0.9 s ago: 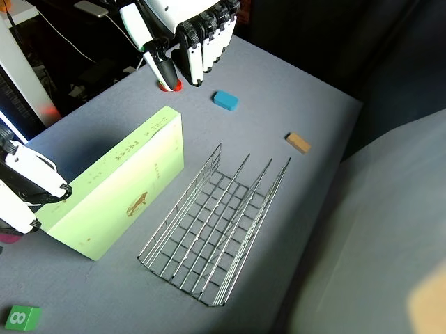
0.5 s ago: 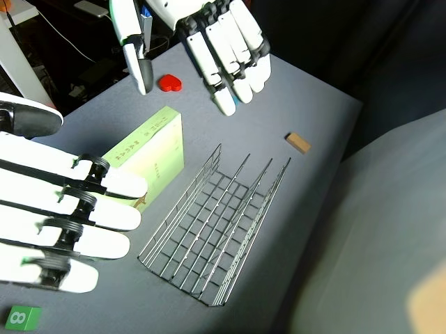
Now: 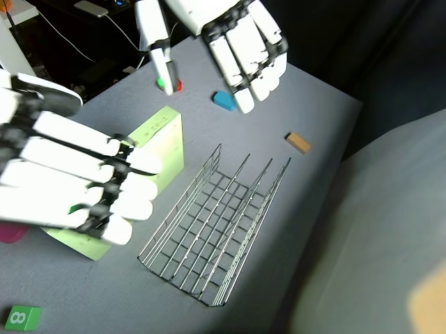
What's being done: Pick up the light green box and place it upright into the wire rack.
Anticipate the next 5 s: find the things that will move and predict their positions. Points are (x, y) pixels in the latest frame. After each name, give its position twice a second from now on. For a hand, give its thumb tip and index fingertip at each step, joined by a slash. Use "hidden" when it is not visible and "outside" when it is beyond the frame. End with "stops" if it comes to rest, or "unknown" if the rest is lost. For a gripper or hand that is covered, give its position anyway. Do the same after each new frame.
light green box: (117, 182) (117, 182) (117, 182) (117, 182) (117, 182) (117, 182) (120, 184) (104, 184) (110, 169) (131, 156) (167, 165)
left robot hand: (82, 104)/(162, 166) (105, 126)/(179, 150) (118, 140)/(197, 146) (119, 147)/(196, 153) (118, 150)/(193, 160) (117, 153)/(192, 166) (123, 154)/(172, 167) (107, 148)/(156, 159) (99, 116)/(170, 126) (117, 95)/(200, 98) (157, 112)/(237, 108)
right robot hand: (171, 94)/(247, 112) (192, 88)/(265, 102) (208, 82)/(278, 96) (218, 79)/(286, 91) (218, 79)/(286, 91) (215, 79)/(284, 92) stops

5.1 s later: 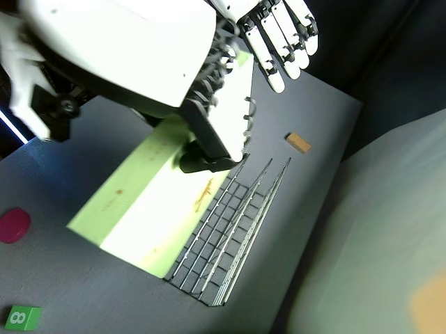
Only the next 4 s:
light green box: (174, 168) (186, 173) (191, 184) (195, 195) (193, 200) (191, 201) stops
left robot hand: (164, 117)/(244, 111) (174, 132)/(252, 123) (185, 148)/(251, 143) (189, 162)/(247, 158) (185, 169)/(243, 167) (181, 169)/(246, 170) (176, 169)/(248, 173) (123, 159)/(205, 181) (70, 150)/(161, 188)
right robot hand: (212, 79)/(281, 93) (210, 79)/(277, 94) (210, 79)/(277, 94) (210, 79)/(277, 93) (208, 79)/(277, 93) (208, 79)/(277, 94) (207, 79)/(276, 94) (192, 85)/(261, 104) (176, 91)/(247, 115)

